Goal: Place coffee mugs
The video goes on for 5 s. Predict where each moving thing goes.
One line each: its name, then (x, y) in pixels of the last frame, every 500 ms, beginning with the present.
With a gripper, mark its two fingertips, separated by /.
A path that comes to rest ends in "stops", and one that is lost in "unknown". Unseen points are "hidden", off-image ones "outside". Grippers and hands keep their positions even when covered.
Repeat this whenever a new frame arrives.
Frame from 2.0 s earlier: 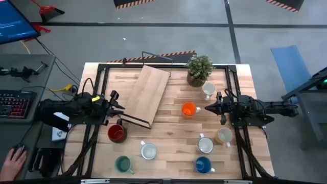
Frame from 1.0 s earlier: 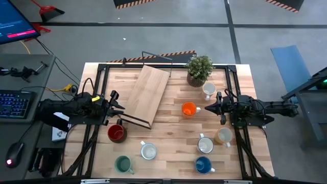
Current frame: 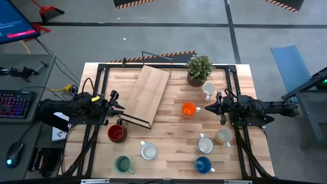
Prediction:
robot's left gripper: (125, 109)/(125, 112) (126, 106)/(125, 108) (127, 101)/(126, 103) (126, 94)/(126, 96) (117, 82)/(117, 84) (116, 85)/(115, 87) (125, 100)/(124, 102) (118, 121)/(118, 123) (113, 127)/(114, 129) (114, 132)/(115, 134) (113, 135)/(114, 137)
robot's right gripper: (205, 108)/(205, 108) (205, 108)/(205, 108) (205, 108)/(205, 108) (205, 107)/(205, 107) (205, 105)/(205, 105) (205, 101)/(205, 101) (205, 102)/(205, 102) (205, 102)/(205, 102) (205, 102)/(205, 102) (205, 102)/(205, 102) (205, 105)/(205, 105)

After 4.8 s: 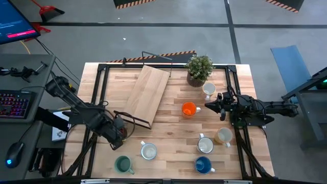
robot's left gripper: (114, 135)/(115, 137) (113, 134)/(114, 137) (119, 135)/(122, 140) (120, 136)/(123, 141) (121, 136)/(124, 141) (121, 137)/(123, 142) (120, 137)/(123, 142) (120, 137)/(123, 142) (120, 138)/(123, 143) (121, 139)/(122, 141) (120, 141)/(120, 141)

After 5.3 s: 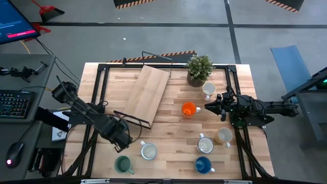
dark mug with red interior: hidden hidden (128, 95) (133, 88) (140, 79) (141, 78) (142, 76) stops
robot's left gripper: (113, 137)/(113, 137) (114, 125)/(114, 125) (127, 103)/(127, 103) (139, 89)/(139, 89) (145, 83)/(145, 83) (149, 78)/(149, 78) (149, 79)/(149, 79) (148, 81)/(148, 81) (148, 82)/(149, 82) (149, 77)/(151, 80) (148, 86)/(151, 88)

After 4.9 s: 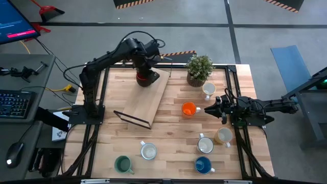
robot's left gripper: (148, 80)/(151, 83) (136, 109)/(137, 112) (122, 121)/(122, 126) (128, 139)/(129, 144) (135, 135)/(135, 140) (134, 133)/(133, 138) stops
robot's right gripper: (205, 111)/(204, 110) (204, 111)/(204, 110) (204, 111)/(204, 109) (204, 111)/(204, 109) (206, 106)/(206, 104) (209, 96)/(210, 95) (205, 95)/(209, 92) (202, 94)/(206, 91) (201, 94)/(204, 92) (204, 95)/(204, 95) (206, 92)/(206, 92)

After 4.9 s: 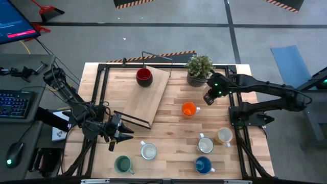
cream mug with white handle: (209, 90) (195, 80) (170, 78) (159, 85) hidden hidden (161, 77) stops
robot's right gripper: (206, 94)/(207, 94) (195, 82)/(195, 82) (170, 82)/(170, 82) (158, 95)/(158, 95) (155, 100)/(155, 100) (156, 92)/(156, 92) (160, 81)/(160, 81) (161, 82)/(161, 82) (161, 81)/(161, 80) (159, 78)/(160, 75) (150, 83)/(151, 80)

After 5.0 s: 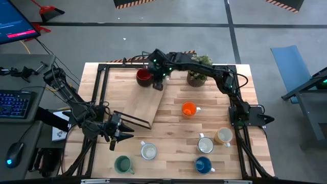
robot's right gripper: (150, 83)/(151, 80) (143, 91)/(143, 89) (141, 89)/(141, 86) (143, 86)/(143, 83) (147, 83)/(147, 80) (149, 81)/(150, 79) (143, 87)/(143, 84) (141, 82)/(141, 79) (145, 79)/(145, 76) (147, 78)/(147, 76) (149, 86)/(149, 83)

